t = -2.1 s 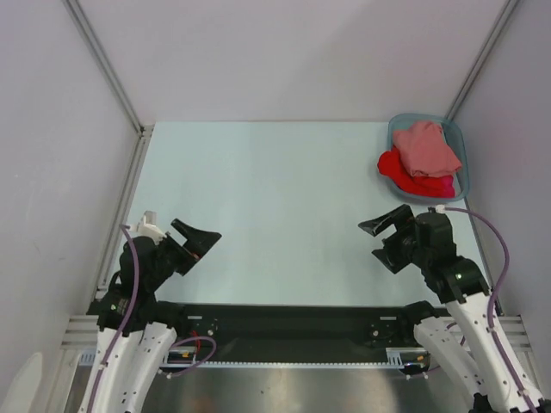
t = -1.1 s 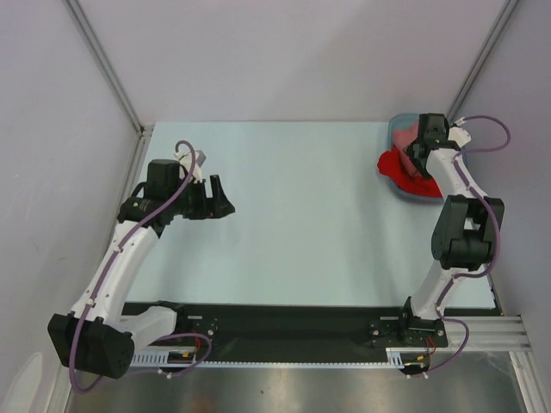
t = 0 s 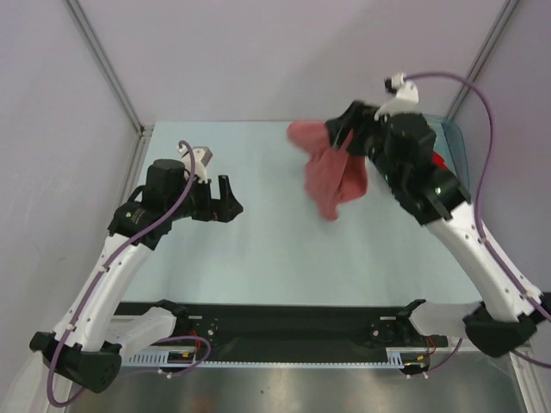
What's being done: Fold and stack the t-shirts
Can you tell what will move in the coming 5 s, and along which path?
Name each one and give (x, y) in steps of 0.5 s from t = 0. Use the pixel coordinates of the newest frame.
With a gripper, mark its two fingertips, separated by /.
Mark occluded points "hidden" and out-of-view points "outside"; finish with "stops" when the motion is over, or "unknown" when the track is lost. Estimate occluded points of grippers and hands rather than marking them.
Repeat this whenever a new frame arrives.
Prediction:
salmon pink t-shirt: (331, 165) (285, 231) (285, 231) (284, 230) (285, 227) (283, 200) (290, 195) (288, 212) (271, 211) (267, 212) (264, 213)
robot's left gripper: (214, 204)/(241, 207) (244, 227)/(264, 229) (258, 276)/(279, 280) (261, 279)/(272, 281) (266, 275)/(268, 276) (243, 186)/(243, 186) (176, 164)/(176, 164) (198, 164)/(198, 164) (199, 137)/(199, 137) (179, 168)/(179, 168) (197, 129)/(197, 129)
robot's right gripper: (329, 120)/(352, 124) (339, 233)/(344, 234) (309, 261)/(324, 264) (301, 263)/(310, 266) (302, 261)/(302, 261) (363, 189)/(363, 189) (432, 166)/(432, 166) (394, 165)/(394, 165) (375, 133)/(375, 133) (423, 155)/(423, 155) (371, 144)/(371, 144)

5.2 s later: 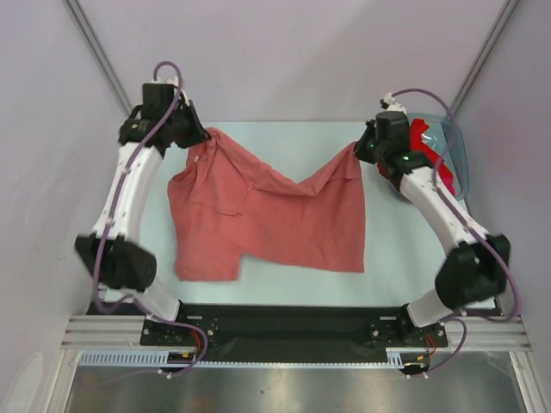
salmon pink t-shirt: (263, 213) (265, 211) (265, 211) (265, 211) (265, 211) (265, 211) (265, 211) (265, 211) (265, 211) (265, 211) (252, 180)
robot's left gripper: (208, 137)/(208, 137) (180, 175)/(204, 168) (170, 261)/(178, 251) (171, 274)/(179, 263) (171, 271)/(177, 262) (177, 262)/(177, 262) (180, 261)/(180, 261) (183, 259)/(183, 259) (183, 258)/(183, 258) (184, 257)/(184, 257) (187, 186)/(187, 186)
robot's right gripper: (356, 147)/(356, 147) (349, 165)/(369, 169) (356, 230)/(361, 232) (357, 245)/(361, 246) (357, 246)/(362, 247) (356, 253)/(362, 256) (360, 258)/(368, 267) (356, 250)/(361, 260) (356, 253)/(360, 261) (358, 256)/(358, 256) (367, 191)/(367, 191)

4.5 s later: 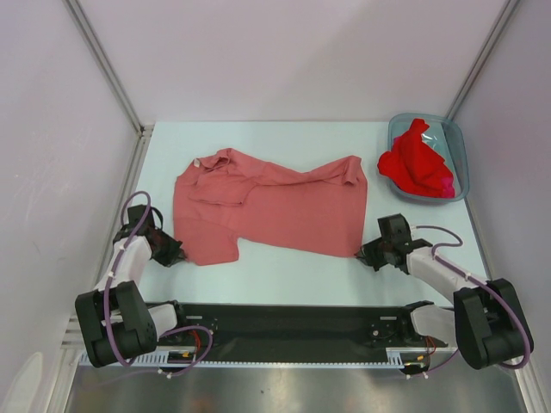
salmon pink t-shirt: (265, 211) (252, 180) (221, 142) (220, 139) (219, 210) (266, 235) (286, 217) (282, 211) (284, 213) (287, 216) (289, 217)
robot's left gripper: (184, 257)/(184, 257) (187, 186)/(187, 186) (112, 3)/(112, 3) (68, 34)/(68, 34) outside (170, 66)/(170, 66) (197, 135)/(197, 135) (195, 137)/(195, 137) (198, 152)/(198, 152) (213, 184)/(213, 184) (216, 199)/(216, 199)
robot's right gripper: (358, 256)/(358, 256) (367, 191)/(367, 191) (380, 90)/(380, 90) (423, 75)/(423, 75) (487, 117)/(487, 117) (363, 113)/(363, 113) (334, 127)/(334, 127) (334, 114)/(334, 114) (342, 102)/(342, 102) (345, 118)/(345, 118) (348, 126)/(348, 126)

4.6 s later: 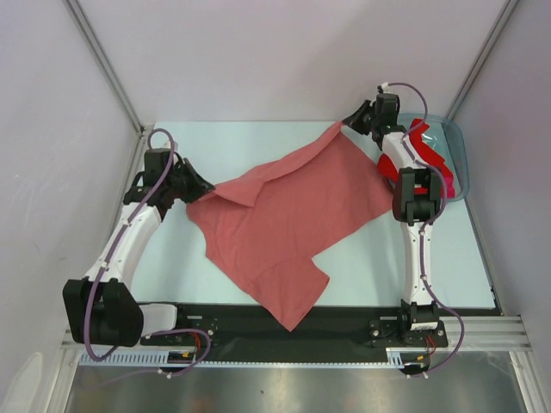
robot's left gripper: (213, 187)/(213, 187) (216, 201)/(216, 201) (217, 209)/(217, 209) (218, 214)/(218, 214) (209, 228)/(220, 218) (187, 219)/(204, 207) (185, 219)/(203, 207) (190, 216)/(203, 206) (194, 211)/(194, 211) (177, 205)/(182, 201) (175, 218)/(188, 208)
robot's right gripper: (345, 122)/(345, 122) (349, 127)/(349, 127) (350, 134)/(350, 134) (353, 140)/(353, 140) (358, 148)/(360, 149) (336, 124)/(357, 127) (338, 130)/(352, 132) (336, 137)/(348, 140) (342, 137)/(343, 137) (337, 130)/(347, 136) (342, 124)/(361, 131)

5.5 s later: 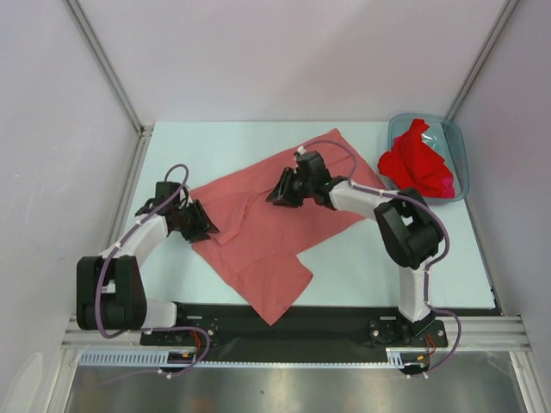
robot's right gripper: (268, 199)/(274, 202) (256, 212)/(257, 213) (246, 214)/(249, 217) (244, 213)/(246, 215) (247, 213)/(248, 214) (246, 210)/(248, 212) (246, 211)/(248, 213) (250, 214)/(250, 214) (249, 212)/(251, 215) (247, 215)/(248, 216) (246, 213)/(246, 213)

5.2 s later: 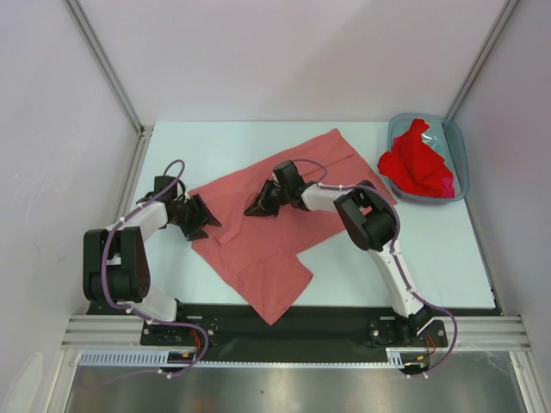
salmon pink t-shirt: (282, 214) (282, 214) (282, 214) (282, 214) (282, 214) (282, 214) (282, 214) (270, 212) (244, 208) (239, 206) (239, 206)
robot's left gripper: (208, 235)/(219, 225) (210, 231)/(221, 221) (210, 231)/(220, 221) (203, 230)/(216, 219) (199, 242)/(214, 229) (185, 236)/(200, 227) (169, 212)/(187, 201) (178, 202)/(178, 202) (133, 181)/(146, 173) (157, 208)/(180, 194) (176, 225)/(199, 211)
robot's right gripper: (247, 213)/(247, 213) (257, 217)/(257, 217) (270, 205)/(270, 205) (270, 209)/(273, 211) (279, 207)/(291, 209) (304, 200)/(321, 201) (314, 208)/(332, 209) (325, 207)/(344, 210) (343, 200)/(361, 206) (340, 209)/(354, 217) (347, 210)/(357, 216)

